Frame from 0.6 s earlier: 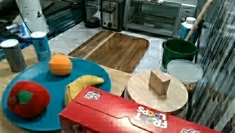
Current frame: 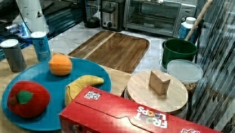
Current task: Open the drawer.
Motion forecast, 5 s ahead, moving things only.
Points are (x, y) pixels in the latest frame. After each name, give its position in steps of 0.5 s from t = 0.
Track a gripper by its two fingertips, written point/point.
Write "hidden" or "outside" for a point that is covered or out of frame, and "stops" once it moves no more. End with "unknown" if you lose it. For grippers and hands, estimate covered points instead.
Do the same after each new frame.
black robot gripper: outside outside (111, 12)/(123, 5) (104, 21)/(117, 14) (93, 35)/(107, 28) (84, 48)/(98, 40) (83, 55)/(96, 48) (82, 62)/(94, 56) (82, 67)/(94, 61) (81, 67)/(95, 64) (79, 65)/(97, 65)

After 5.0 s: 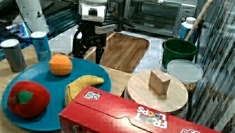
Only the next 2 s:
black robot gripper: (79, 65)/(97, 65) (91, 56)/(106, 55) (103, 47)/(114, 46) (108, 41)/(118, 40) (109, 39)/(118, 38)

